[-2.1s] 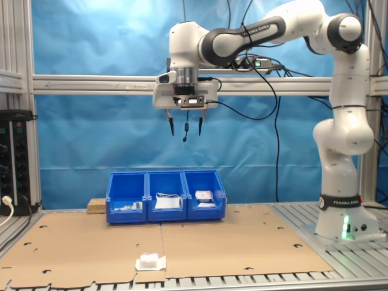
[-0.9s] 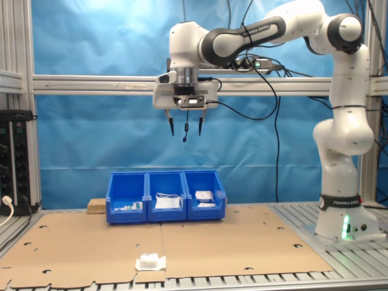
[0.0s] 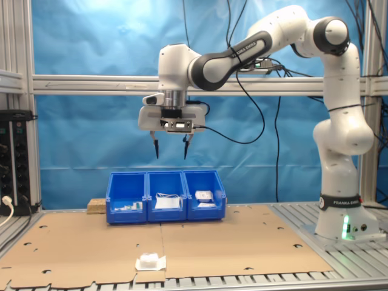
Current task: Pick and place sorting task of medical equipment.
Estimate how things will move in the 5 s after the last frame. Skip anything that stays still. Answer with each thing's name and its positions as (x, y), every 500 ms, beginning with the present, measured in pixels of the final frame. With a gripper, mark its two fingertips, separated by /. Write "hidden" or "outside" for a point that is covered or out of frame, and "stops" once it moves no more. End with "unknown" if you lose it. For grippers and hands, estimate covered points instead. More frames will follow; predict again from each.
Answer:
robot gripper: (158, 159)/(185, 159) (155, 182)/(183, 182) (155, 206)/(185, 205) (149, 221)/(179, 221) (142, 233)/(172, 233) (135, 244)/(165, 245) (131, 253)/(162, 253) (132, 258)/(163, 258) (133, 263)/(163, 263) stops

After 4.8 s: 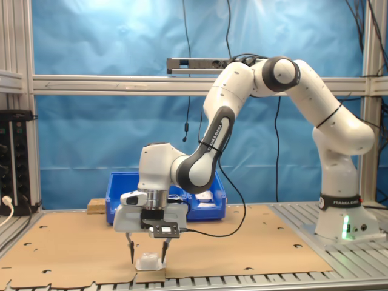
white wrapped gauze roll: (150, 262) (150, 262) (150, 262) (147, 262) (144, 263) (140, 245) (133, 203) (150, 175) (183, 165) (207, 168) (212, 169)
robot gripper: (132, 264)/(162, 264) (132, 264)/(161, 263) (133, 263)/(160, 263) (138, 263)/(154, 263) (143, 262)/(149, 262) (139, 245)/(144, 245) (133, 202)/(138, 203) (149, 174)/(153, 175) (181, 164)/(185, 165) (205, 166)/(209, 166) (210, 168)/(213, 168)

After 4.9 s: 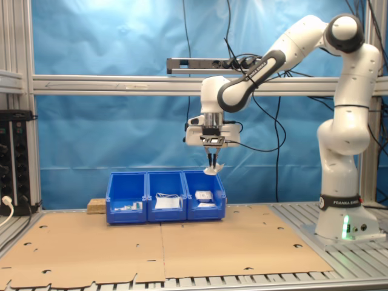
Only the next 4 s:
white wrapped gauze roll: (213, 169) (209, 167) (207, 170) (206, 168) (206, 167) (206, 167) (204, 181) (201, 202) (201, 202)
robot gripper: (210, 168)/(214, 169) (206, 166)/(210, 167) (204, 168)/(207, 169) (203, 167)/(207, 167) (203, 165)/(206, 166) (202, 165)/(207, 166) (201, 165)/(210, 167) (195, 164)/(212, 166) (188, 161)/(208, 164)

